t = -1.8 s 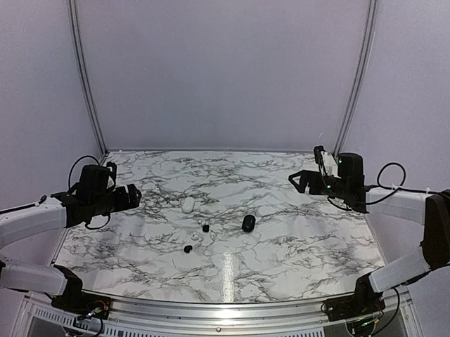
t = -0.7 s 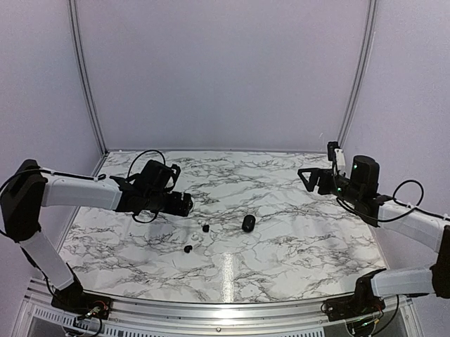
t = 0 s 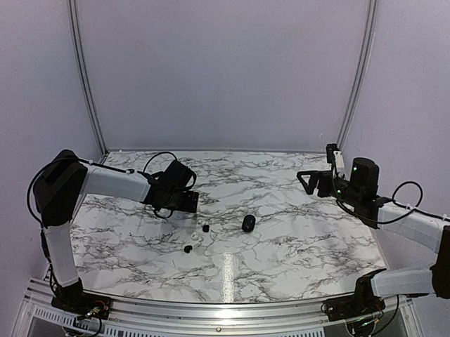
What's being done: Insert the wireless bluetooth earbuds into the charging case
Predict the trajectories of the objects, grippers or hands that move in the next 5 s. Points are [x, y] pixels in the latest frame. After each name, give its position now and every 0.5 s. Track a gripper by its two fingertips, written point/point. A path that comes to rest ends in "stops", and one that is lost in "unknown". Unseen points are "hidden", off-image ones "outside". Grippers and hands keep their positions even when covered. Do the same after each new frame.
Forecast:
white charging case: hidden hidden hidden hidden [180, 192] hidden hidden hidden [229, 210] [229, 208] [228, 206]
robot's left gripper: [177, 201]/[196, 204] [178, 205]/[191, 208] [179, 205]/[190, 208] [179, 205]/[190, 208] [169, 199]/[179, 204] [194, 199]/[202, 211] [203, 203]/[210, 217] [210, 204]/[217, 218] [213, 205]/[220, 219] [212, 203]/[220, 217] [212, 200]/[220, 214]
robot's right gripper: [298, 174]/[317, 174] [299, 176]/[318, 174] [301, 175]/[318, 177] [292, 174]/[308, 173] [277, 182]/[289, 181] [252, 202]/[259, 199] [232, 215]/[236, 211] [220, 215]/[223, 213] [218, 213]/[220, 212] stops

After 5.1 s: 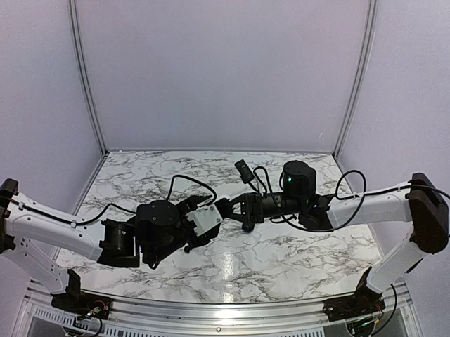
white charging case: [228, 205] [228, 207] [228, 209] [229, 211] [225, 216] [224, 218] [225, 218] [224, 218] [226, 213] [245, 199] [250, 204]
robot's left gripper: [210, 197]/[222, 216] [189, 185]/[213, 219] [188, 189]/[206, 219] [205, 197]/[222, 224] [199, 189]/[217, 211] [178, 179]/[198, 191] [196, 201]/[208, 220] [208, 206]/[215, 217] [199, 193]/[209, 207] [180, 207]/[194, 218] [173, 225]/[187, 233]
robot's right gripper: [218, 212]/[219, 211] [221, 213]/[222, 210] [227, 218]/[227, 212] [227, 222]/[227, 216] [227, 223]/[226, 217] [227, 224]/[226, 218] [227, 220]/[227, 215] [224, 229]/[223, 223] [227, 224]/[227, 218] [247, 209]/[247, 204] [254, 218]/[253, 212]

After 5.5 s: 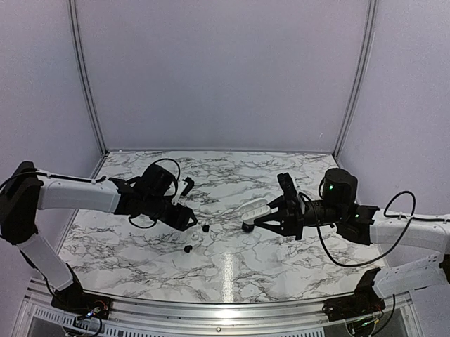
white earbud: [202, 223] [202, 223] [202, 223] hidden hidden hidden hidden [187, 227] stops
robot's left gripper: [181, 215]/[195, 222] [190, 206]/[201, 213] [194, 208]/[203, 215] [201, 210]/[209, 217] [200, 215]/[207, 222] [188, 222]/[194, 227] [181, 223]/[191, 229] [176, 221]/[184, 224] [182, 220]/[186, 220] [183, 224]/[186, 224] [186, 223]/[192, 223]

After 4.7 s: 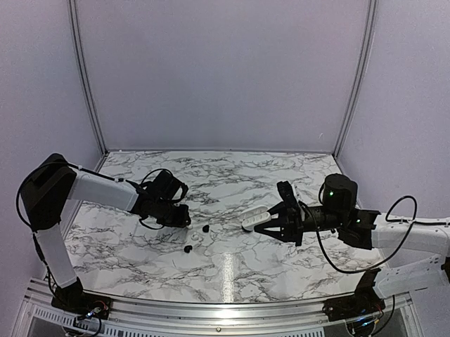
white charging case: [255, 218] [255, 218] [255, 218] [253, 223] [246, 230] [239, 235] [235, 239] [234, 240] [234, 240] [233, 237] [232, 236]
white earbud: [189, 227] [191, 227] [192, 224] [197, 221] [213, 224] [235, 227] [241, 230] [242, 234] [242, 234] [240, 233] [238, 232]
robot's left gripper: [185, 222]/[190, 223] [188, 223]/[191, 223] [188, 218]/[189, 218] [194, 215]/[194, 216] [213, 222]/[213, 223] [235, 224]/[235, 225] [239, 230]/[240, 231] [241, 231]/[241, 232] [241, 233]/[241, 234] [243, 228]/[244, 236] [237, 218]/[240, 231]
robot's right gripper: [255, 229]/[255, 221] [255, 229]/[255, 221] [255, 229]/[255, 221] [254, 235]/[253, 226] [247, 242]/[245, 234] [240, 247]/[238, 239] [235, 249]/[233, 241] [235, 250]/[233, 242] [235, 250]/[233, 242] [234, 248]/[232, 240] [233, 246]/[231, 238]

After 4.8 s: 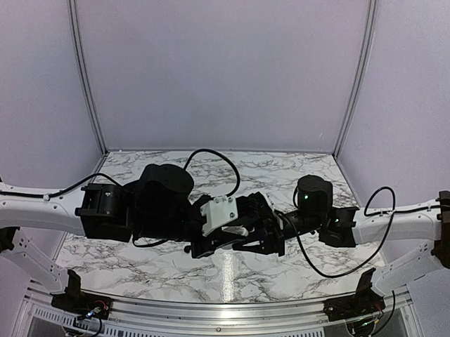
robot's left gripper: [243, 225]/[245, 239] [231, 219]/[232, 225] [231, 226]/[233, 233] [229, 227]/[231, 235] [230, 225]/[232, 232] [231, 227]/[233, 231] [232, 227]/[232, 229] [237, 225]/[238, 226] [240, 228]/[240, 229] [242, 232]/[242, 233] [238, 225]/[239, 226]

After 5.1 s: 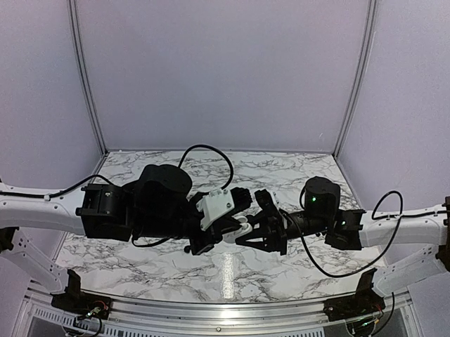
white earbud: [243, 227] [236, 227] [231, 227] [232, 229] [233, 231] [232, 231] [236, 228] [237, 228] stops
robot's left gripper: [238, 224]/[238, 225] [227, 224]/[228, 225] [224, 227]/[225, 228] [228, 230]/[228, 231] [229, 232]/[229, 233] [227, 230]/[228, 231] [233, 226]/[233, 227] [235, 226]/[236, 227] [237, 228]/[238, 229] [239, 228]/[240, 230] [232, 215]/[235, 226]

